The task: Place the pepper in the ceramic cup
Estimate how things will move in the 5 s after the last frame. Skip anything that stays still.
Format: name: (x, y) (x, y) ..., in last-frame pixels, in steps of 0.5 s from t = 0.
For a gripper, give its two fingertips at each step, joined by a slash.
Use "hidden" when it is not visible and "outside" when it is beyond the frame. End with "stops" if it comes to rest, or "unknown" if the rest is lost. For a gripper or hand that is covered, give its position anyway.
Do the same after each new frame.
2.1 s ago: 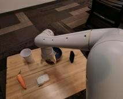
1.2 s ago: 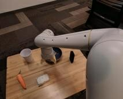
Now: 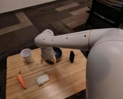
robot's right gripper: (44, 65)/(56, 63) (44, 65)/(56, 63) (44, 65)/(56, 63) (39, 67)/(51, 64) (21, 75)/(32, 67) (14, 76)/(25, 67) (14, 76)/(25, 67) (8, 80)/(19, 71) (9, 85)/(21, 76) (15, 85)/(26, 76) (17, 83)/(26, 75)

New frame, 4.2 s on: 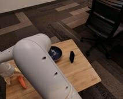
orange pepper: (22, 81) (20, 80) (19, 80) (18, 80) hidden hidden hidden hidden hidden hidden hidden
robot's right gripper: (12, 85)/(23, 76) (17, 84)/(27, 75) (19, 81)/(23, 77) (16, 77)/(17, 76) (11, 71)/(11, 70) (11, 71)/(11, 70) (11, 71)/(11, 70) (11, 71)/(11, 70) (14, 70)/(14, 70) (19, 70)/(20, 69) (20, 67)/(20, 66)

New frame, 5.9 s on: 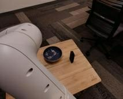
orange pepper: hidden hidden hidden (23, 50) (26, 51) hidden hidden hidden hidden hidden hidden
white ceramic cup: hidden hidden hidden (27, 55) (27, 55) (28, 55) (29, 55) (30, 55) (31, 55) stops
robot's right gripper: (14, 52)/(14, 51) (11, 48)/(12, 47) (12, 48)/(13, 47) (18, 49)/(18, 48) (20, 50)/(21, 49) (21, 50)/(22, 50) (23, 52)/(24, 51) (25, 52)/(26, 52) (26, 53)/(27, 51) stops

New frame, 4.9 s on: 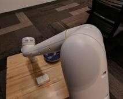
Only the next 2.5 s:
robot's right gripper: (26, 53)/(27, 51) (26, 53)/(27, 52) (24, 56)/(29, 48) (23, 58)/(30, 46) stops

